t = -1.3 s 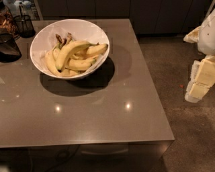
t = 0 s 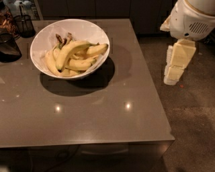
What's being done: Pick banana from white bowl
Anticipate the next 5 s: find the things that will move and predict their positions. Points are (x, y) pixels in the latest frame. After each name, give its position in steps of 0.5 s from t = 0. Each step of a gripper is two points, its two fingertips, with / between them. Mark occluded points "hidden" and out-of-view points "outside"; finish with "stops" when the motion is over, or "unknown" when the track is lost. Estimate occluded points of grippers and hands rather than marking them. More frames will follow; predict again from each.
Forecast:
robot gripper: (170, 83)/(161, 29) (159, 78)/(149, 27) (144, 69)/(130, 20) (128, 58)/(108, 12) (120, 53)/(97, 9) (114, 51)/(90, 9) (106, 49)/(83, 14) (100, 49)/(78, 21) (94, 49)/(75, 26) (89, 51)/(71, 30) (87, 55)/(70, 35)

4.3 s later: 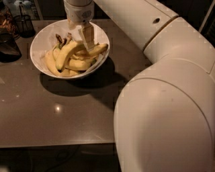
yellow banana: (72, 52) (72, 52) (72, 52) (71, 52) (72, 51) (73, 51) (75, 50) (74, 50) (75, 54) (74, 60) (72, 65)
robot gripper: (90, 50)/(72, 28) (88, 54)/(71, 33) (85, 58)/(70, 38) (81, 54)/(73, 43) (81, 53)/(75, 43) (84, 52)/(77, 41) (86, 51)/(80, 39) (86, 51)/(79, 39) (87, 56)/(81, 43) (87, 62)/(83, 49) (87, 69)/(83, 54)

